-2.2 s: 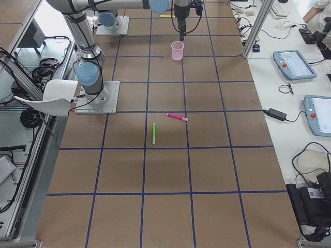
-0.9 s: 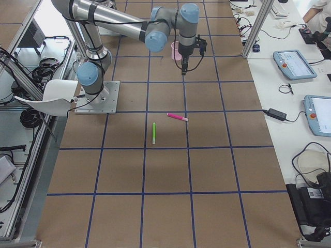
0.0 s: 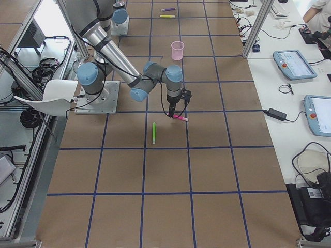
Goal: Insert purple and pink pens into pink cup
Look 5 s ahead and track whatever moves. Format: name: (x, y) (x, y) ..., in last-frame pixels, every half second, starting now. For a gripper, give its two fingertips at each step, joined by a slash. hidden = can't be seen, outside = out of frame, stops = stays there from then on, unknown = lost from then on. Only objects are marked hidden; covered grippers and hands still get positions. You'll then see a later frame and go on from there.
pink pen: (177, 117) (177, 117) (177, 117) (178, 117) (180, 115) (185, 100) (183, 72) (179, 44) (178, 40) (178, 45) (177, 49)
left gripper: (171, 117)/(172, 113) (170, 118)/(172, 113) (170, 118)/(172, 114) (171, 118)/(172, 114) (172, 116)/(174, 113) (177, 100)/(178, 98) (177, 71)/(178, 69) (175, 43)/(176, 41) (175, 37)/(176, 35) (174, 41)/(176, 39) (175, 45)/(177, 43)

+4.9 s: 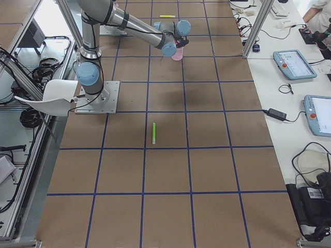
purple pen: hidden (188, 2) hidden hidden hidden (181, 40) (180, 43) (180, 47) (179, 50) stops
left gripper: (174, 44)/(176, 42) (177, 48)/(178, 44) (181, 53)/(181, 48) (185, 57)/(184, 53) (186, 61)/(185, 57) (187, 65)/(186, 60) (187, 63)/(187, 59) (188, 60)/(187, 57) (188, 57)/(188, 53) (187, 50)/(186, 46) (185, 43)/(185, 39)

